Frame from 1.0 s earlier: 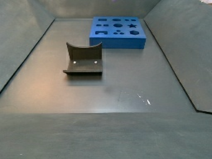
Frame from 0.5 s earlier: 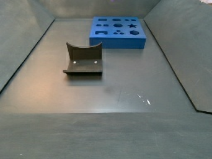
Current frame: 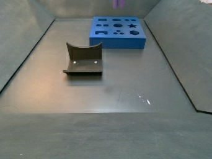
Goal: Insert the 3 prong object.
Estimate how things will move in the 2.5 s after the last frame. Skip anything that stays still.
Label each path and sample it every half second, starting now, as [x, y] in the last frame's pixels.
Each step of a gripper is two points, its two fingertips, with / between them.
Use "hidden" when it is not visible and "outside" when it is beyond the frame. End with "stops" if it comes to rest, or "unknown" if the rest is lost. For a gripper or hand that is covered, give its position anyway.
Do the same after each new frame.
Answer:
purple three-prong peg: [119, 1] [119, 6] [119, 10] [120, 14] [119, 15] [120, 20]
robot gripper: outside outside outside [115, 0]/[128, 0] [115, 1]/[128, 2] [116, 10]/[129, 13]

